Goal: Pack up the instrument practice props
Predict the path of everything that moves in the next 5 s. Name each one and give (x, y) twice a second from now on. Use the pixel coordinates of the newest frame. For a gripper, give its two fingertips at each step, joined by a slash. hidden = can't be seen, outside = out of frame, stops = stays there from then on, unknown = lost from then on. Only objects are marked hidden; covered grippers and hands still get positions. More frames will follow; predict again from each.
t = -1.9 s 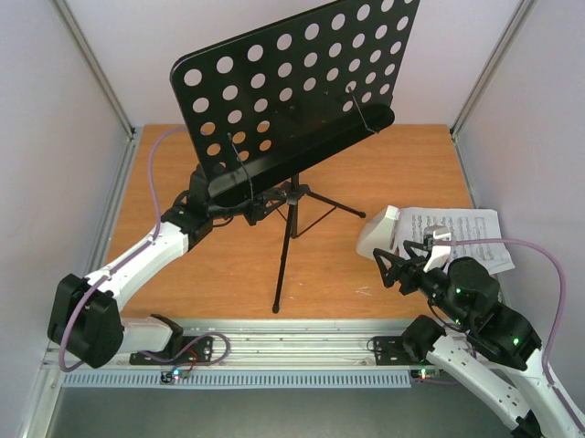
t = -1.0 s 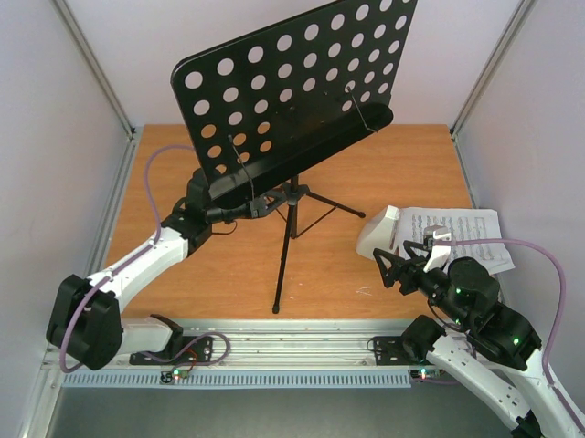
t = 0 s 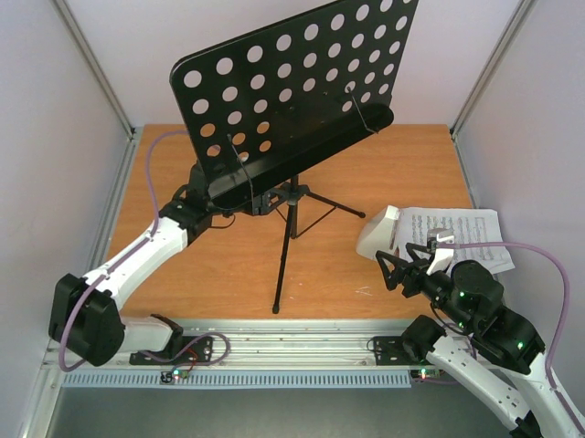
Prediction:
robot's left gripper: (277, 193)/(288, 196) (280, 193)/(287, 195) (281, 193)/(286, 194) (283, 194)/(286, 192) (262, 187)/(277, 188) (269, 190)/(281, 206) (270, 188)/(282, 206) (275, 188)/(285, 204) (280, 186)/(287, 199) (283, 189)/(287, 197) (283, 192)/(287, 198)

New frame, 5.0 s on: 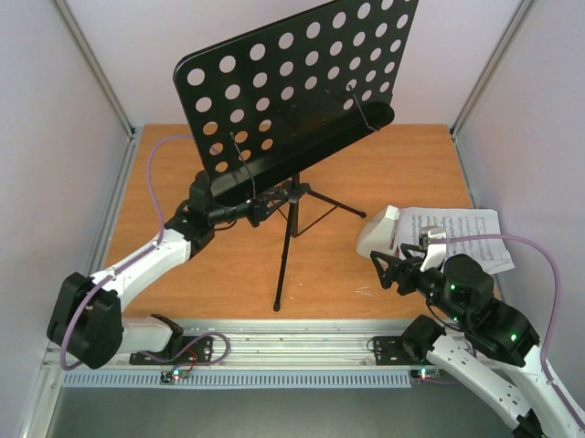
black music stand: (292, 111) (293, 117) (293, 117) (293, 117) (293, 117) (289, 116) (282, 114) (280, 113) (280, 113) (280, 112) (296, 110)
robot's left gripper: (283, 193)/(287, 198) (283, 199)/(287, 201) (284, 200)/(287, 200) (260, 190)/(274, 194) (266, 263)/(278, 271) (268, 280)/(279, 288) (268, 283)/(279, 290) (271, 286)/(280, 294) (272, 289)/(281, 296) (279, 291)/(281, 292) (273, 287)/(275, 289)
robot's right gripper: (371, 258)/(401, 241) (372, 260)/(403, 242) (374, 261)/(405, 244) (369, 248)/(400, 229) (306, 208)/(326, 187) (286, 185)/(302, 168) (285, 186)/(301, 170) (281, 183)/(294, 170) (279, 176)/(285, 169) (279, 175)/(284, 169) (285, 176)/(289, 170)

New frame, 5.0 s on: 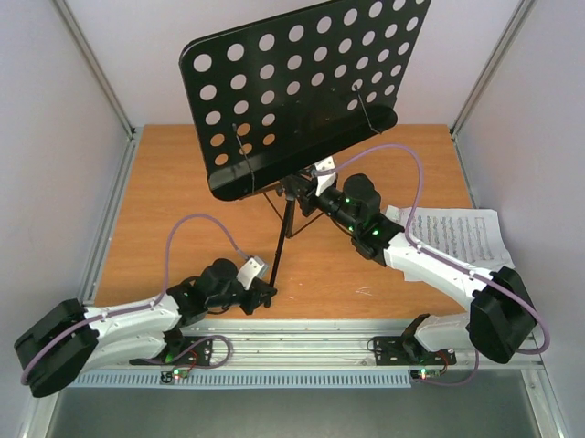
black music stand: (296, 109) (295, 109) (277, 102) (275, 103) (273, 97) (281, 95) (293, 100) (304, 106) (300, 126) (309, 176) (312, 181)
robot's left gripper: (273, 287)/(275, 289) (273, 285)/(275, 288) (270, 283)/(273, 285) (269, 283)/(272, 286) (268, 283)/(271, 285) (259, 289)/(261, 291) (254, 301)/(256, 303) (260, 306)/(261, 307) (266, 289)/(268, 290) (260, 274)/(264, 273) (256, 276)/(260, 276)
robot's right gripper: (284, 176)/(289, 170) (284, 177)/(291, 170) (284, 175)/(297, 162) (278, 165)/(287, 157) (276, 162)/(280, 156) (273, 168)/(279, 164) (280, 169)/(286, 165) (292, 177)/(298, 175) (292, 175)/(298, 174) (288, 201)/(288, 201) (284, 204)/(285, 204)

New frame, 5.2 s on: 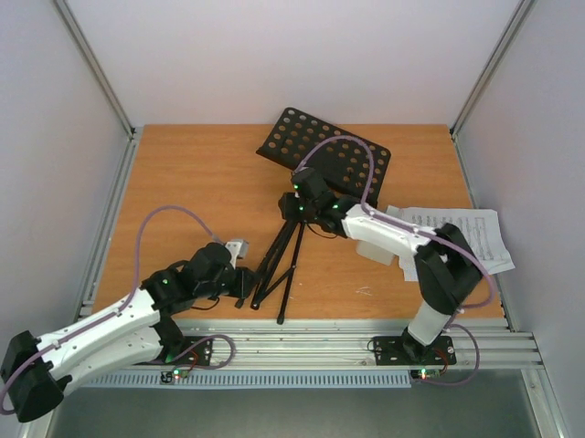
robot's left gripper: (256, 277)/(259, 278) (256, 278)/(264, 280) (247, 273)/(264, 279) (251, 280)/(260, 283) (252, 284)/(256, 285) (252, 287)/(255, 288) (254, 289)/(257, 290) (248, 284)/(261, 287) (239, 257)/(267, 268) (244, 201)/(275, 209) (147, 198)/(176, 183)
robot's right gripper: (279, 205)/(290, 201) (300, 237)/(319, 227) (300, 293)/(317, 283) (289, 300)/(303, 295) (283, 297)/(291, 294) (276, 293)/(279, 292) (269, 289)/(270, 289) (265, 290)/(273, 286) (286, 289)/(307, 272) (322, 209)/(353, 194) (432, 174)/(464, 184)

